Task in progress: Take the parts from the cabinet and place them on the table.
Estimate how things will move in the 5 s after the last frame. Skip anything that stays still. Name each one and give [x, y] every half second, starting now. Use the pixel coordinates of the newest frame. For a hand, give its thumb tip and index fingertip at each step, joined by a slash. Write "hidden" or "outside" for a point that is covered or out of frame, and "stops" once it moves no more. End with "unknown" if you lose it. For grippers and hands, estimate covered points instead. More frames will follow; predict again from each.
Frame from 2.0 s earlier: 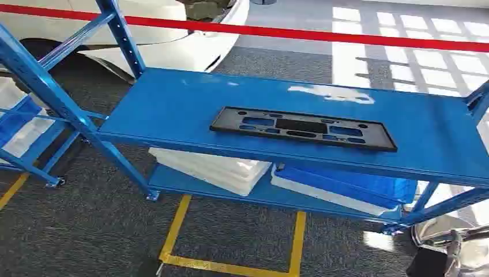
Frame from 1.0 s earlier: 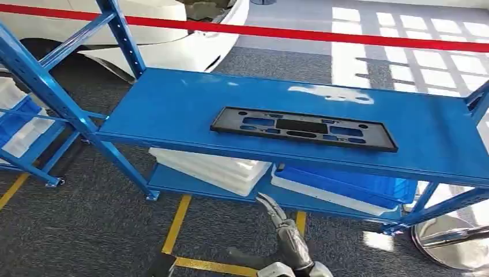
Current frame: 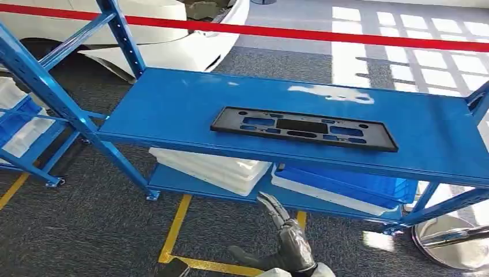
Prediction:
black license plate holder: [303, 128] [303, 128] [303, 128] [303, 128] [304, 128] [303, 130] [315, 135] [326, 141] [335, 149] [332, 155] [343, 168]
right robot hand: [229, 249]/[258, 197] [245, 234]/[273, 184] [257, 222]/[283, 172] [255, 218]/[280, 167] [253, 218]/[280, 168] [257, 220]/[284, 171] [260, 220]/[289, 172] [269, 220]/[304, 174] [290, 220]/[332, 178] [308, 219]/[358, 180] [310, 220]/[361, 181]

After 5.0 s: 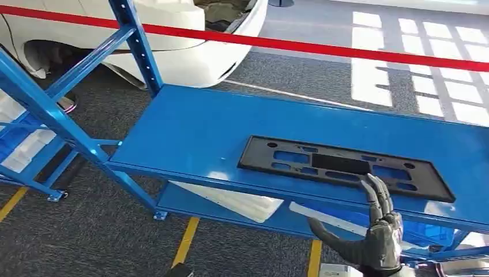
black license plate holder: [343, 168] [342, 178] [352, 191] [351, 201] [348, 202] [349, 202] [349, 202] [349, 202] [349, 202] [348, 201] [345, 198]
right robot hand: [310, 220]/[361, 181] [321, 222]/[377, 184] [324, 224]/[379, 186] [326, 223]/[380, 187] [364, 255]/[394, 215] [375, 266]/[400, 223] [379, 262]/[396, 220] [383, 258]/[393, 216] [370, 244]/[375, 202] [353, 228]/[353, 185] [332, 224]/[322, 180]

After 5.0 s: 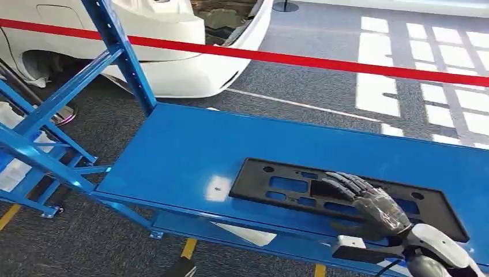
black license plate holder: [345, 198] [345, 198] [345, 198] [346, 190] [344, 185] [343, 185] [348, 189] [355, 189] [360, 186] [375, 182] [367, 195]
right robot hand: [332, 224]/[322, 180] [326, 231]/[314, 187] [341, 227]/[326, 186] [347, 212]/[332, 177] [349, 204]/[332, 172] [345, 202]/[333, 178] [345, 205]/[342, 190] [353, 209]/[352, 193] [366, 215]/[366, 197] [384, 217]/[382, 197] [380, 226]/[370, 202]

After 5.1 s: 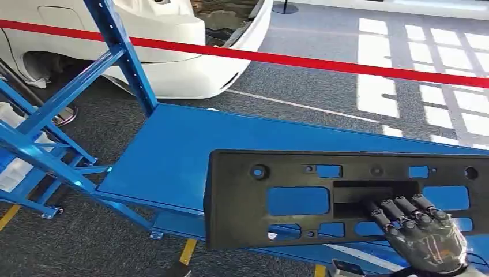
black license plate holder: [364, 198] [364, 182] [363, 171] [357, 178] [354, 179] [356, 176] [356, 173] [353, 173] [350, 172] stops
right robot hand: [378, 228]/[367, 203] [377, 215]/[368, 192] [375, 206]/[369, 185] [370, 211]/[364, 191] [368, 213]/[361, 192] [369, 211]/[362, 191] [369, 208]/[363, 189] [366, 207]/[360, 187] [363, 206]/[356, 186] [360, 206]/[354, 186] [358, 207]/[351, 187]

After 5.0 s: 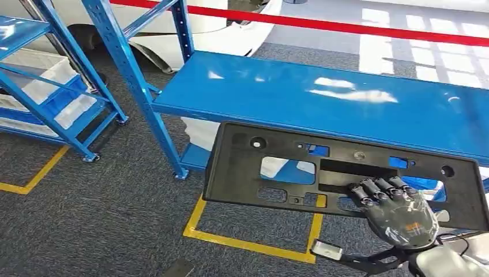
black license plate holder: [347, 174] [348, 173] [333, 190] [334, 181] [328, 179] [325, 180] [326, 180] [334, 179] [343, 178] [351, 178] [357, 178]
right robot hand: [358, 207]/[351, 187] [359, 207]/[353, 187] [355, 221]/[354, 205] [358, 222]/[362, 202] [353, 221]/[362, 205] [352, 224]/[361, 207] [355, 226]/[365, 210] [361, 225]/[373, 210] [366, 222]/[381, 210] [370, 220]/[388, 212] [375, 225]/[394, 214]

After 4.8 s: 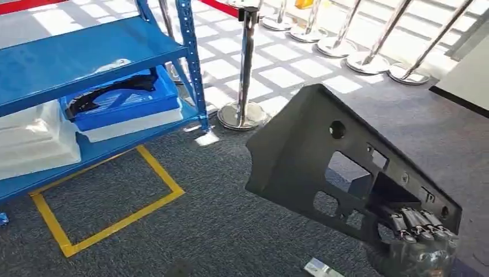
black license plate holder: [354, 178] [361, 177] [369, 175] [374, 172] [379, 170] [387, 167] [382, 170] [387, 168] [389, 166] [399, 165] [409, 164]
right robot hand: [373, 223]/[391, 213] [378, 226]/[399, 214] [383, 229]/[406, 215] [387, 229]/[413, 215] [391, 228]/[419, 215] [393, 226]/[424, 214] [391, 226]/[422, 215] [394, 226]/[424, 215] [395, 226]/[424, 214] [401, 226]/[432, 213] [407, 227]/[439, 213]
person's hand holding a cable (right in image): outside outside outside outside outside outside [442, 99]/[450, 103] [383, 81]/[390, 86] [326, 74]/[334, 79] [272, 72]/[279, 75] [225, 72]/[232, 73]

